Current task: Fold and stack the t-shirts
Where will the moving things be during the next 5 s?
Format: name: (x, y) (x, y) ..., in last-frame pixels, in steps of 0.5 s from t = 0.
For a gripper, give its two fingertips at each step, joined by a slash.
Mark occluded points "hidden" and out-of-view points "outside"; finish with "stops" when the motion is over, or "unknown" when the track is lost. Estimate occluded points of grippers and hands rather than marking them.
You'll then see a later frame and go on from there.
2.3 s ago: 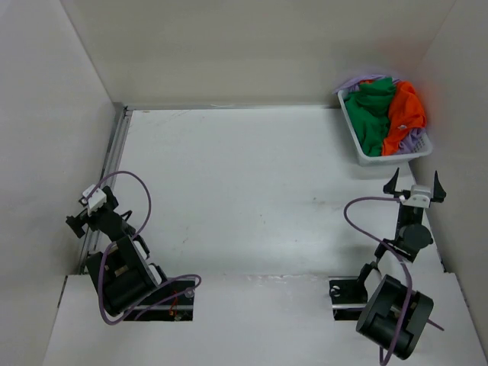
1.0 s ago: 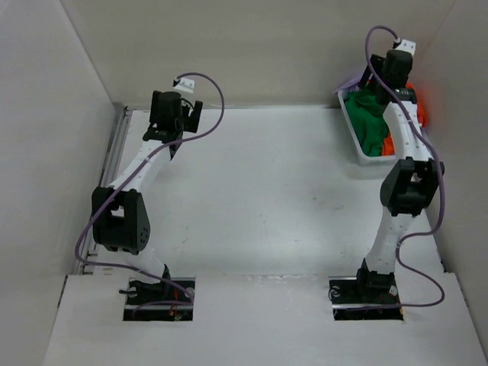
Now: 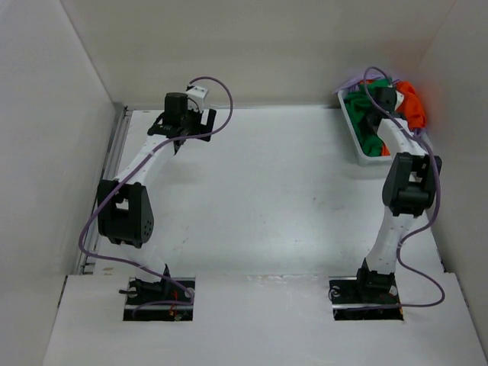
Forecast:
green t-shirt: (370, 114) (332, 125) (294, 136) (275, 180) (270, 197) (270, 197) (271, 197) (287, 199) (297, 201) (295, 200) (284, 196)
robot's left gripper: (185, 122)/(211, 131) (171, 114)/(200, 122) (131, 114)/(165, 117) (192, 153)/(215, 171) (237, 205)/(245, 222) (229, 219)/(237, 235) (233, 220)/(240, 236) (246, 213)/(253, 231) (270, 202)/(277, 226) (286, 219)/(288, 224) (243, 194)/(244, 196)
robot's right gripper: (365, 129)/(365, 129) (379, 51)/(379, 51) (338, 42)/(338, 42) (298, 142)/(312, 142) (272, 185)/(283, 185) (270, 201)/(280, 201) (282, 208)/(282, 208) (307, 187)/(307, 187) (313, 190)/(313, 190) (317, 193)/(317, 193) (321, 200)/(321, 200)

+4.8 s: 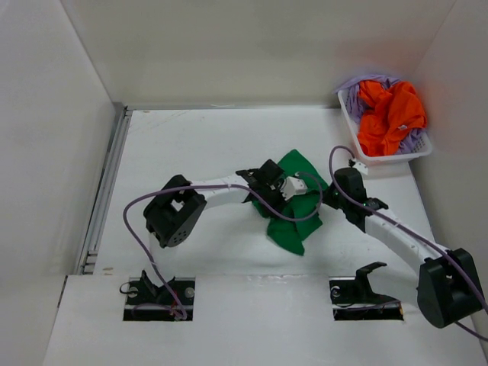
green t-shirt: (294, 200) (275, 193) (256, 186) (256, 186) (255, 180) (249, 148) (255, 126) (238, 132) (247, 92) (244, 139) (235, 174)
robot's left gripper: (277, 215)/(278, 217) (219, 183)/(224, 191) (216, 178)/(221, 187) (224, 212)/(230, 221) (231, 210)/(233, 212) (164, 112)/(166, 114) (120, 78)/(124, 81) (137, 78)/(140, 80) (140, 66)/(143, 68) (159, 170)/(160, 173) (151, 192)/(153, 195)
robot's right gripper: (323, 193)/(323, 193) (312, 207)/(312, 207) (308, 204)/(308, 204) (307, 203)/(307, 203) (309, 200)/(309, 200) (378, 114)/(378, 114) (408, 80)/(408, 80) (334, 46)/(334, 46) (353, 55)/(353, 55) (317, 183)/(317, 183) (304, 190)/(304, 190)

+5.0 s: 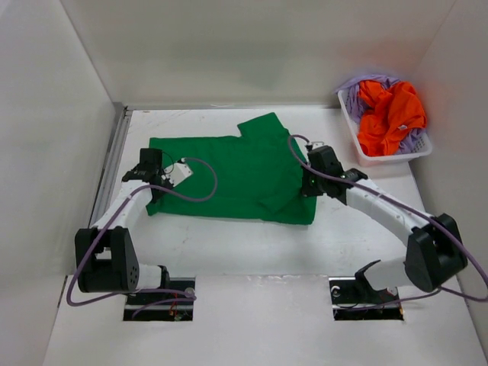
green t-shirt: (235, 175) (235, 175) (235, 175) (235, 175) (235, 175) (240, 148) (249, 117) (247, 151) (239, 185) (239, 181) (239, 180)
robot's left gripper: (151, 192)/(153, 195) (143, 192)/(150, 200) (146, 183)/(153, 187) (150, 192)/(157, 195) (152, 195)/(154, 196) (148, 167)/(150, 168) (139, 72)/(142, 73) (153, 193)/(155, 195) (144, 207)/(146, 209) (149, 201)/(151, 202) (149, 194)/(153, 198)
robot's right gripper: (303, 189)/(303, 189) (298, 185)/(298, 185) (298, 189)/(298, 189) (299, 189)/(299, 189) (300, 190)/(300, 190) (313, 159)/(313, 159) (377, 74)/(377, 74) (329, 213)/(329, 213) (313, 206)/(313, 206) (305, 183)/(305, 183) (308, 181)/(310, 181)

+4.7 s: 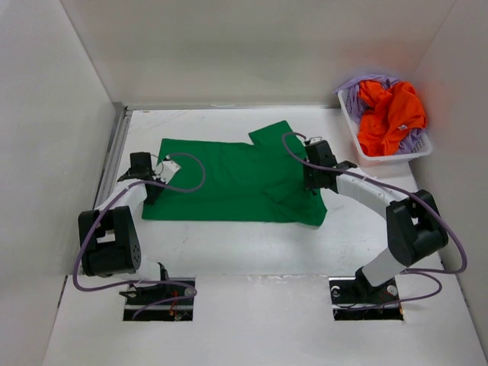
robot's left gripper: (148, 197)/(150, 198) (141, 190)/(152, 197) (138, 195)/(151, 206) (148, 198)/(150, 200) (138, 202)/(146, 211) (188, 141)/(196, 158) (276, 189)/(274, 203) (279, 196)/(278, 207) (279, 203)/(278, 206) (273, 195)/(274, 198) (265, 181)/(267, 185)
robot's right gripper: (309, 182)/(309, 182) (306, 177)/(318, 175) (313, 205)/(326, 209) (312, 217)/(312, 217) (321, 218)/(328, 223) (325, 212)/(329, 215) (318, 215)/(321, 218) (320, 216)/(322, 219) (319, 218)/(322, 220) (319, 224)/(322, 226) (319, 223)/(322, 225)

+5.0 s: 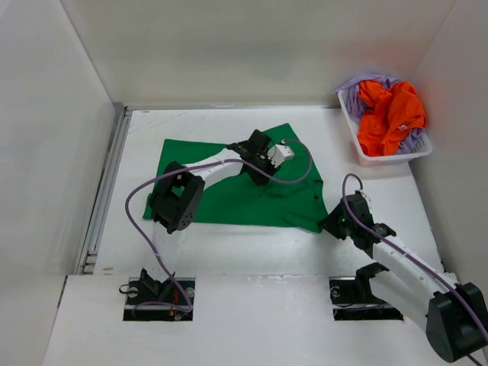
robot's left gripper: (265, 180)/(267, 184) (277, 186)/(280, 194) (275, 186)/(276, 192) (267, 180)/(268, 182) (254, 173)/(261, 185) (197, 199)/(203, 212) (191, 201)/(198, 212) (191, 202)/(198, 213) (191, 201)/(198, 212) (151, 199)/(161, 211) (133, 205)/(140, 214)
robot's right gripper: (319, 223)/(322, 225) (320, 222)/(324, 225) (320, 222)/(324, 225) (320, 222)/(324, 225) (320, 219)/(326, 223) (315, 222)/(321, 225) (314, 222)/(314, 222) (320, 215)/(320, 215) (321, 206)/(328, 210) (312, 220)/(321, 227) (311, 218)/(316, 223)

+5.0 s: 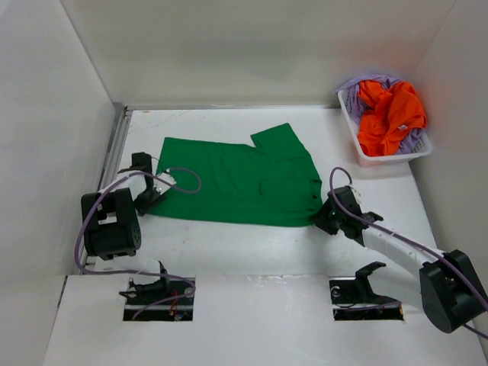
green t-shirt: (240, 181) (248, 186) (252, 192) (253, 194) (253, 194) (253, 194) (253, 194) (251, 195) (249, 198) (246, 200) (246, 201)
robot's left gripper: (133, 205)/(140, 214) (138, 212)/(140, 214) (141, 214)/(149, 225) (145, 199)/(153, 207) (157, 207)/(159, 209) (154, 228)/(156, 229) (152, 200)/(161, 205) (154, 209)/(163, 214) (157, 226)/(159, 227) (140, 213)/(152, 220) (154, 152)/(167, 157)
robot's right gripper: (311, 218)/(316, 223) (320, 227)/(320, 227) (322, 242)/(329, 248) (321, 233)/(329, 239) (324, 228)/(333, 234) (328, 222)/(337, 228) (327, 219)/(336, 225) (327, 218)/(336, 223) (327, 215)/(336, 221) (316, 202)/(329, 207) (292, 123)/(307, 126)

